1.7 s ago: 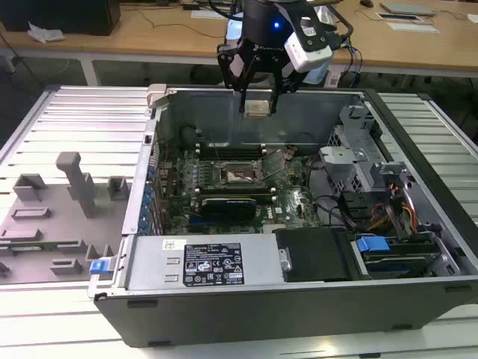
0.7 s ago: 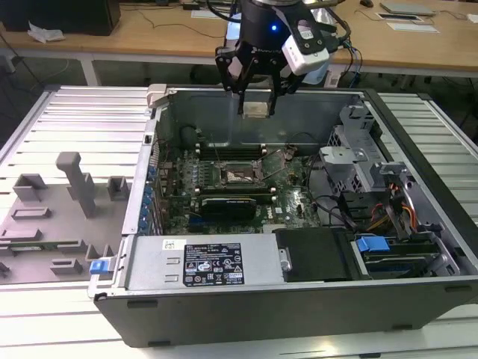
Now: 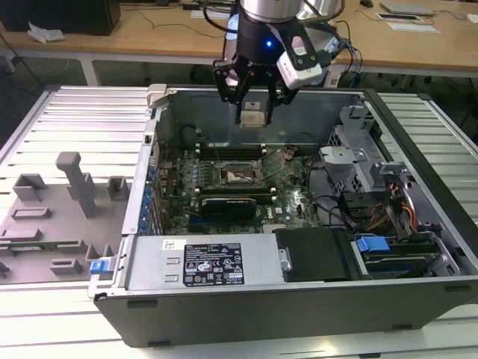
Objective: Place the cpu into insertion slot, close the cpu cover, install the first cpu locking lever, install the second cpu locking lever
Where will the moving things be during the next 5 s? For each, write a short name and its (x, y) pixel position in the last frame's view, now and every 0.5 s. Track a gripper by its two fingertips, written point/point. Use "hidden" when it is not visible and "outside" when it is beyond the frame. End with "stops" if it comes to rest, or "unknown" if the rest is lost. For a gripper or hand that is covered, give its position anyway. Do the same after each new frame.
square silver CPU chip: (252, 120) (250, 127) (248, 133) (247, 138) (246, 142) (245, 145) (245, 148) (244, 150) (243, 153) stops
gripper: (265, 122)/(240, 121) (262, 130)/(238, 129) (261, 135)/(236, 135) (259, 140)/(235, 139) (258, 144)/(234, 144) (257, 147)/(233, 147) (255, 150)/(232, 150) (254, 154)/(231, 154) (254, 157)/(231, 155) (255, 159)/(232, 156) (255, 161)/(233, 156)

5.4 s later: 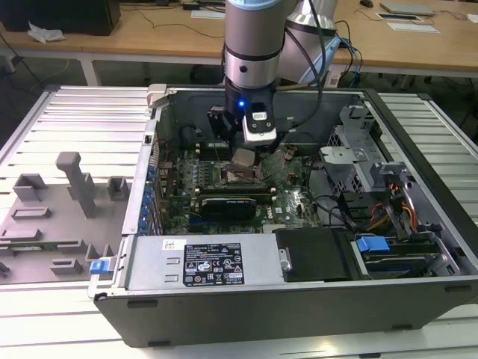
gripper: (256, 163)/(234, 157) (256, 165)/(236, 157) (256, 166)/(237, 157) (256, 168)/(238, 157) (256, 170)/(240, 158) (256, 171)/(241, 158) (255, 172)/(242, 159) (255, 174)/(244, 160) (253, 176)/(246, 161) stops

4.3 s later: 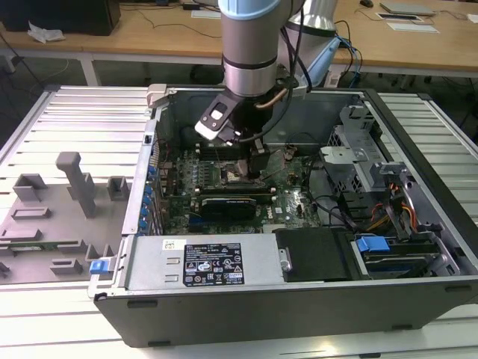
square silver CPU chip: (247, 166) (247, 166) (247, 167) (247, 167) (245, 167) (243, 168) (241, 168) (240, 169) stops
gripper: (253, 177)/(246, 161) (252, 178)/(247, 162) (252, 176)/(247, 160) (251, 176)/(248, 160) (249, 174)/(246, 158) (245, 175)/(243, 159) (243, 176)/(241, 161) (241, 178)/(240, 162) stops

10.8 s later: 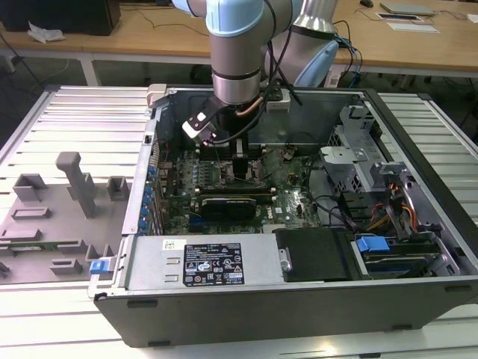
gripper: (240, 179)/(239, 165) (240, 179)/(239, 164) (240, 177)/(239, 167) (240, 172)/(240, 171) (240, 172)/(240, 171) (240, 173)/(240, 172) (240, 173)/(240, 173) (240, 173)/(240, 173) (240, 171)/(240, 171) (241, 165)/(240, 165) (241, 157)/(241, 157)

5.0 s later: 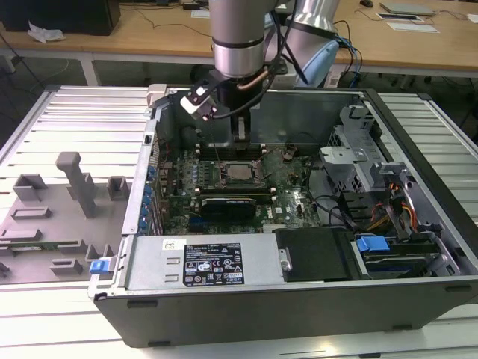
gripper: (241, 157)/(241, 157) (242, 152)/(242, 152) (242, 152)/(242, 152) (242, 152)/(242, 152) (242, 152)/(242, 152) (242, 152)/(242, 152) (246, 152)/(246, 152) (250, 152)/(250, 152) (253, 152)/(253, 152) (256, 152)/(256, 152) (260, 152)/(260, 152)

